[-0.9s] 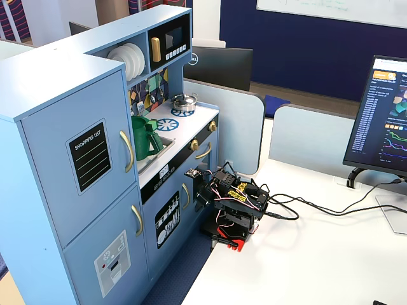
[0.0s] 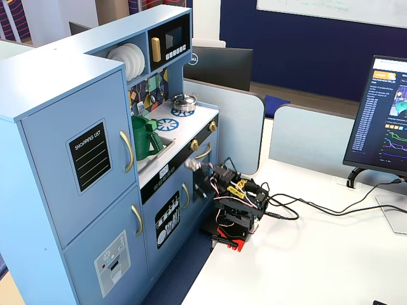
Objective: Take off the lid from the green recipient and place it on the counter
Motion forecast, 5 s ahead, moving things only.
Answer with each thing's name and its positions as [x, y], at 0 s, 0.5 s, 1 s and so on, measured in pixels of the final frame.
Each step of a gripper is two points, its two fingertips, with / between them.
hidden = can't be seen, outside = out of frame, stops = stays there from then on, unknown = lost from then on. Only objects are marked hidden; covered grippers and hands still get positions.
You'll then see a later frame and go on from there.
green lid: [141, 124] [141, 124] [141, 124] [141, 124] [141, 123] [139, 119] [176, 100] [184, 118] [177, 126] stops
black robot gripper: [193, 201]/[196, 199] [167, 156]/[171, 153] [149, 130]/[155, 124] [142, 133]/[153, 121] [144, 129]/[149, 123] [144, 124]/[149, 118] [181, 107]/[189, 104] [188, 124]/[196, 121] [182, 130]/[190, 126] [179, 132]/[191, 128] [182, 131]/[193, 128]

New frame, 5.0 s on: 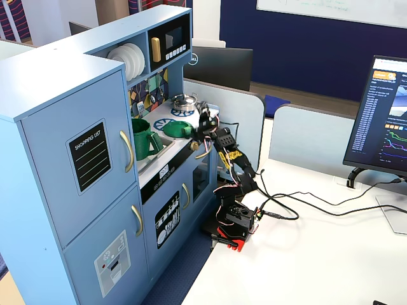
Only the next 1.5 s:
black robot gripper: [182, 131]/[193, 128] [183, 187]/[191, 185] [190, 203]/[194, 200] [193, 212]/[196, 210]

